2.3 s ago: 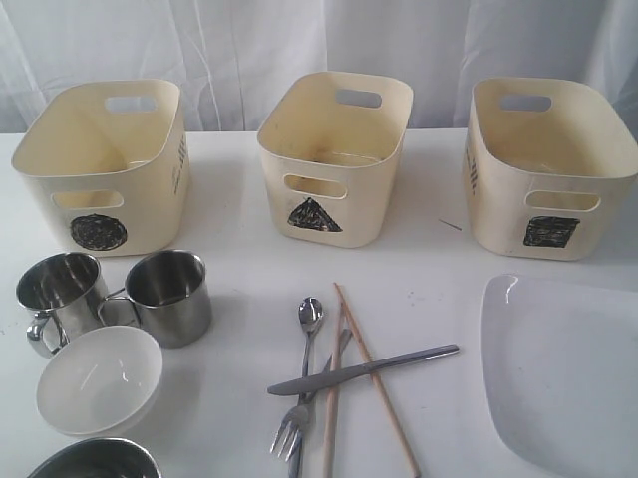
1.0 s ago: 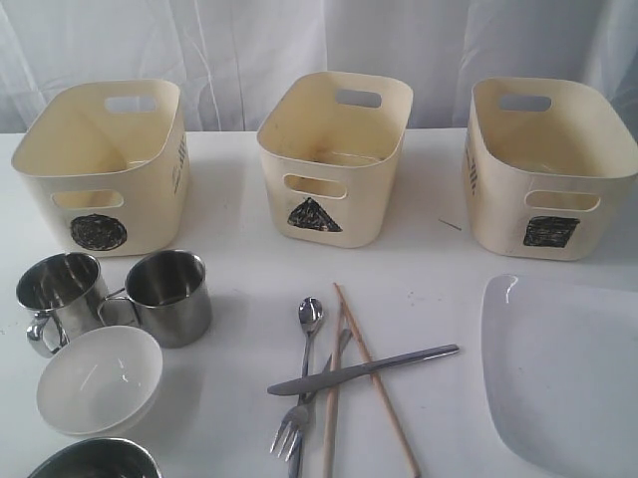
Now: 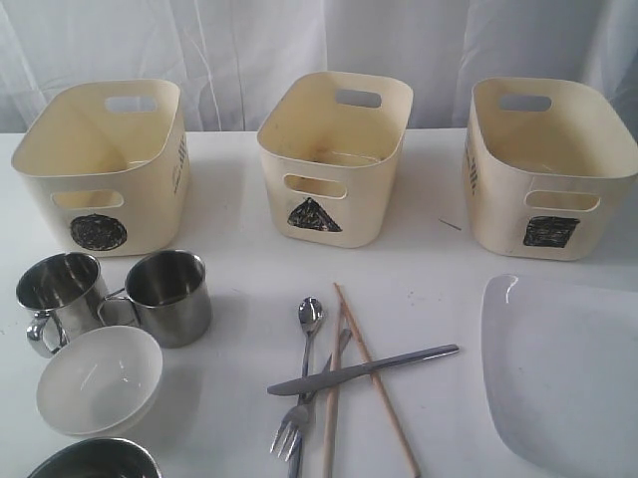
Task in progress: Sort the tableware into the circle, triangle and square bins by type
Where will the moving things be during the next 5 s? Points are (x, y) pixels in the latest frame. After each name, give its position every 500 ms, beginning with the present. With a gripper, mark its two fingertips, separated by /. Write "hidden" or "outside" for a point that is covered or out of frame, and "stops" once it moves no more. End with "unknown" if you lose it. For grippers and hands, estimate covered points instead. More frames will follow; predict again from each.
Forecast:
steel mug: (63, 301) (63, 301) (63, 301) (63, 301) (63, 301) (41, 206) (28, 116) (57, 82) (116, 150) (124, 146) (124, 146)
left gripper: outside outside outside outside (58, 279)/(32, 301) outside outside (30, 55)/(16, 80) (68, 98)/(50, 128) (15, 229)/(26, 285) (61, 314)/(57, 338)

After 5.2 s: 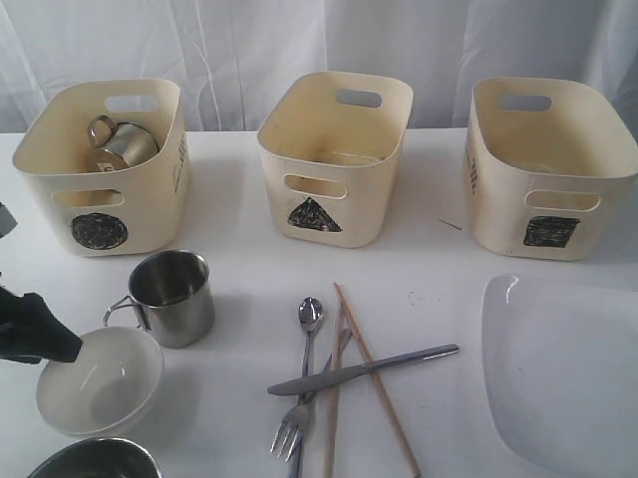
small white bowl: (100, 380) (92, 326) (72, 190) (53, 54) (92, 155) (103, 187) (96, 190) stops
left gripper: (80, 349)/(70, 360) (74, 315)/(66, 333) (49, 174)/(48, 202) (25, 33)/(30, 71) (79, 57)/(72, 73) (133, 122)/(123, 136) (112, 229)/(101, 243) (110, 261)/(98, 276) (144, 236)/(117, 253) (159, 259)/(134, 275) (160, 288)/(141, 302)

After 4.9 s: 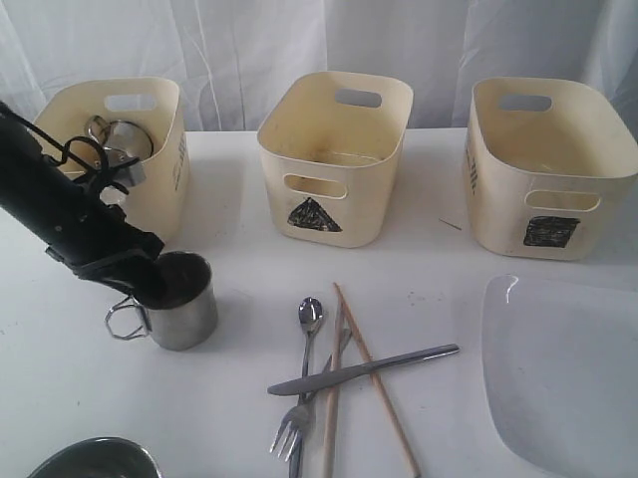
steel mug with wire handle: (171, 301) (146, 283) (102, 85) (116, 94) (122, 150) (108, 164) stops
steel bowl: (96, 472) (96, 472) (96, 472) (96, 472) (96, 472) (96, 472) (96, 474) (100, 446) (106, 250) (114, 68) (129, 101)
left gripper: (164, 289)/(146, 303) (141, 261)/(123, 274) (108, 78)/(90, 94) (128, 94)/(111, 110) (131, 99)/(115, 112) (122, 317)/(105, 334) (107, 449)/(87, 460) (103, 428)/(82, 443) (110, 247)/(93, 262) (117, 74)/(104, 88) (120, 65)/(103, 80)

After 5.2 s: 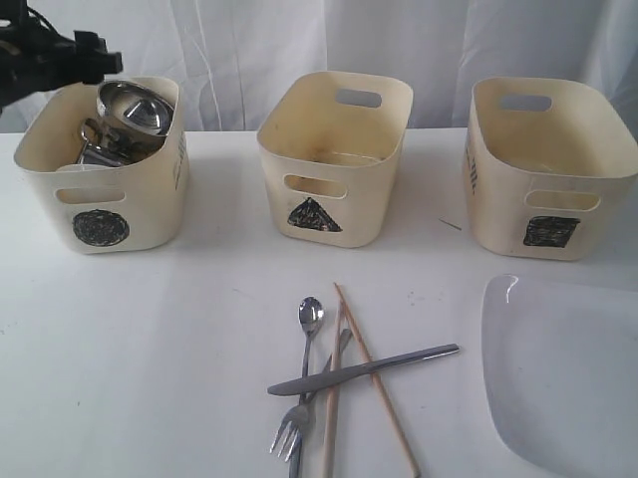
left gripper: (122, 62)/(103, 77) (49, 49)/(39, 85) outside outside outside outside outside outside outside outside outside

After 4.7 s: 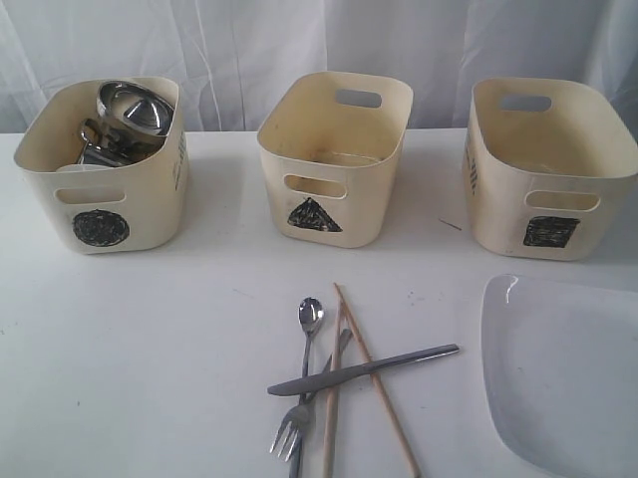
right gripper: outside outside (516, 135)/(518, 117) (371, 288)/(360, 271) (390, 361)/(367, 334) (413, 408)/(382, 377) (430, 417)/(398, 385) (409, 379)/(380, 347) (352, 269)/(334, 244) (295, 159)/(288, 141) (271, 116)/(267, 99)

